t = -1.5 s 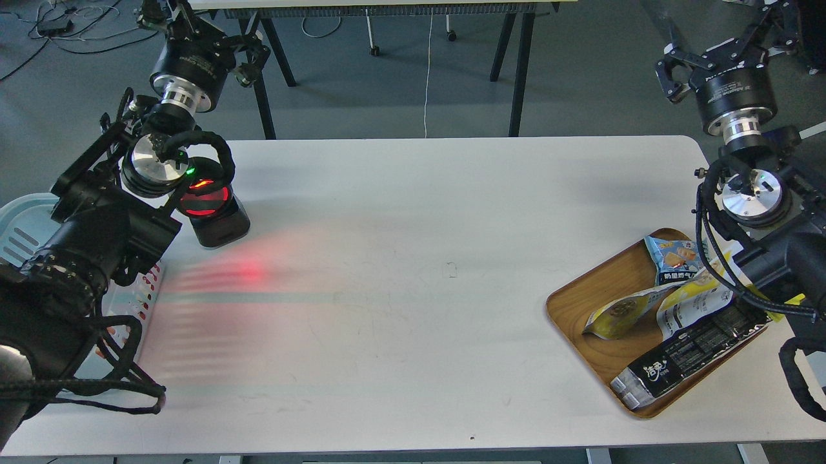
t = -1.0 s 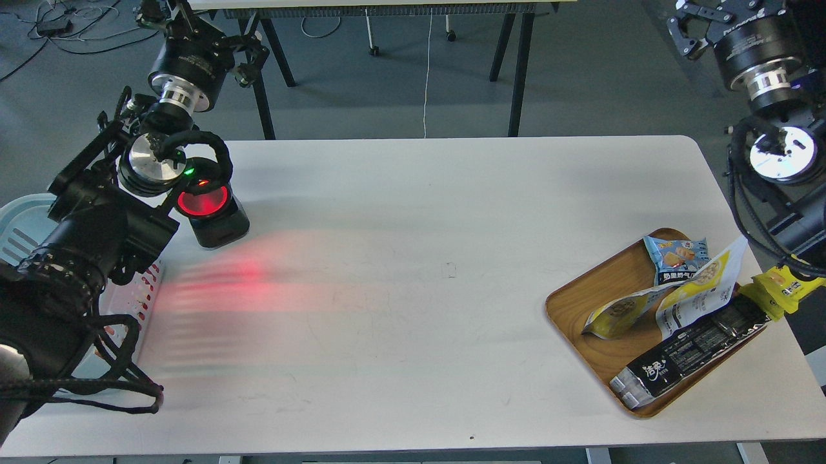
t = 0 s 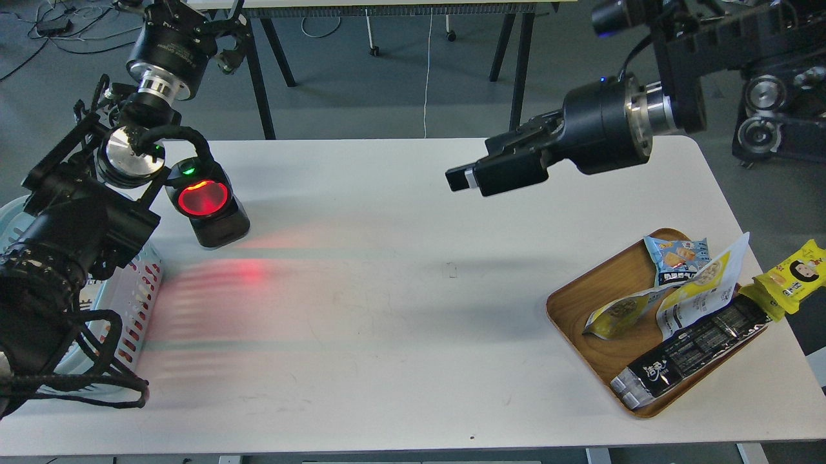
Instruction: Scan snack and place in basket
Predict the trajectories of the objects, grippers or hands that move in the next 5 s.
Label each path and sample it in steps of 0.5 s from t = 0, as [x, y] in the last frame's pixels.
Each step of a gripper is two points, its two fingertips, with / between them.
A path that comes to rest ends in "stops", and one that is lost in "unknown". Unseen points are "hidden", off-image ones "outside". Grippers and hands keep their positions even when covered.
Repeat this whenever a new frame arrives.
yellow and white snack pouch: [629, 311] [629, 311] [629, 311] [626, 308] [612, 292] [539, 245] [459, 234] [415, 262] [405, 281] [416, 291] [418, 293]
robot's left gripper: outside/[249, 10] outside/[230, 4] outside outside outside outside outside outside outside outside outside
robot's right gripper: [456, 188]/[491, 159] [554, 315]/[553, 253] [621, 327]/[613, 280] [646, 299]/[645, 284] [645, 288]/[645, 288] [571, 232]/[571, 232] [483, 218]/[483, 218] [436, 259]/[436, 258] [421, 270]/[421, 261] [414, 244]/[416, 203] [453, 93]/[488, 60]

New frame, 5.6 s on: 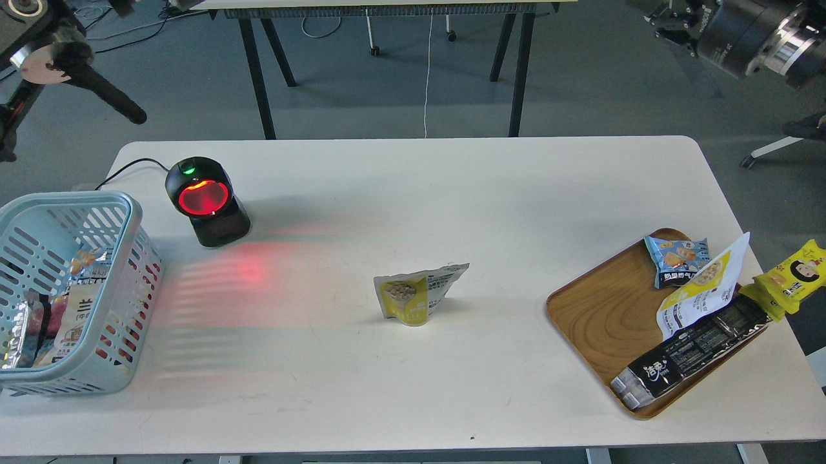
yellow and white snack pouch: [418, 293] [418, 293] [418, 293] [418, 293] [419, 292] [421, 294] [356, 275] [289, 253] [260, 233] [256, 207] [273, 221]
robot's left gripper: outside [499, 114]/[466, 70] [479, 278]/[468, 224] [451, 293]/[440, 249] [433, 294]/[428, 276] [428, 278]/[428, 278] [421, 267]/[421, 267] [283, 233]/[283, 233] [257, 212]/[257, 212] [254, 186]/[254, 186] [276, 203]/[276, 203]
robot's right gripper: outside/[632, 2] outside/[691, 11] [739, 16]/[669, 61] [748, 11]/[674, 49] [746, 15]/[672, 53] [745, 16]/[672, 54] [759, 14]/[684, 53] stops

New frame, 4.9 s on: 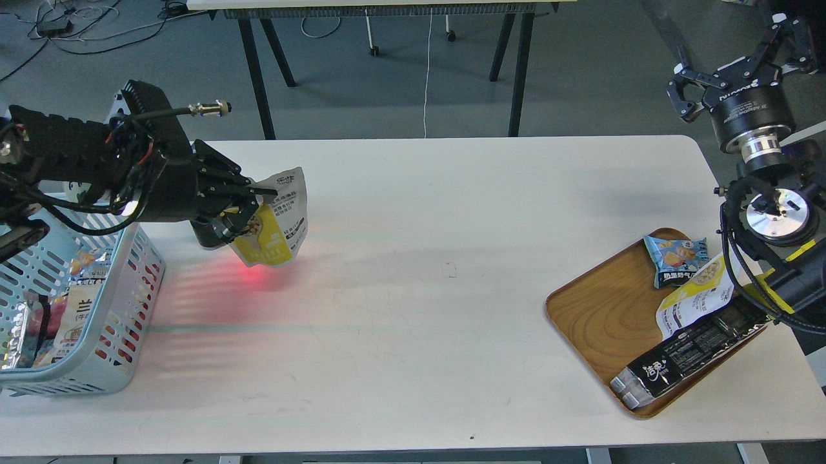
yellow and white snack pouch: [271, 218] [280, 238] [272, 241] [272, 236] [271, 227] [270, 207] [267, 226] [265, 228] [248, 208] [261, 215] [229, 205]
robot's left gripper: [269, 198]/[269, 198] [278, 215]/[278, 215] [272, 220]/[272, 220] [272, 215]/[272, 215] [271, 206]/[271, 206] [270, 184]/[270, 184] [267, 205]/[267, 205] [265, 208]/[265, 208] [247, 185]/[247, 185] [272, 207]/[272, 207] [239, 185]/[239, 185]
robot's right gripper: [755, 12]/[681, 51] [755, 13]/[681, 52] [755, 13]/[681, 51] [754, 13]/[680, 51] [752, 13]/[679, 52] [750, 14]/[676, 52] [742, 16]/[670, 54] [741, 19]/[669, 56] [737, 20]/[666, 57] [738, 20]/[667, 57] [744, 22]/[673, 59]

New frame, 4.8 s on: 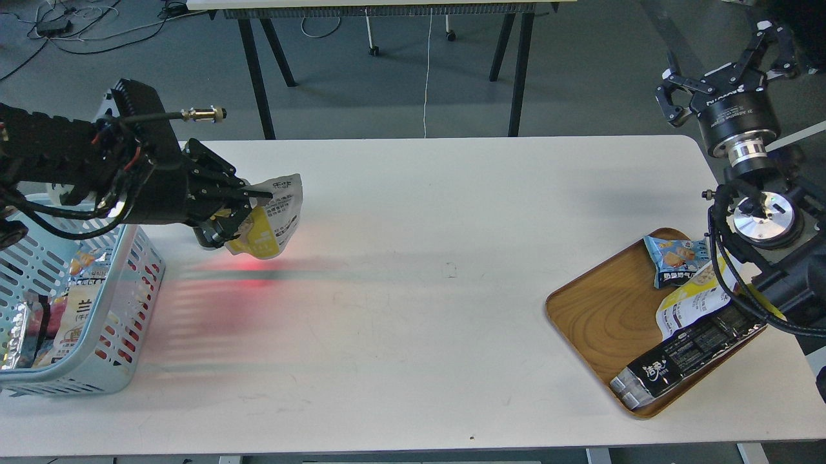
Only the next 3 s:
yellow and white snack pouch: [263, 218] [151, 174] [59, 181] [44, 243] [34, 289] stops
robot's left gripper: [259, 197]/[259, 197] [143, 135]/[143, 135] [7, 152]/[7, 152] outside [91, 132]/[44, 110] outside outside/[146, 7]
robot's right gripper: [742, 20]/[670, 57] [746, 15]/[674, 53] [745, 15]/[673, 53] [744, 14]/[672, 52] outside/[683, 17] outside outside/[649, 11]

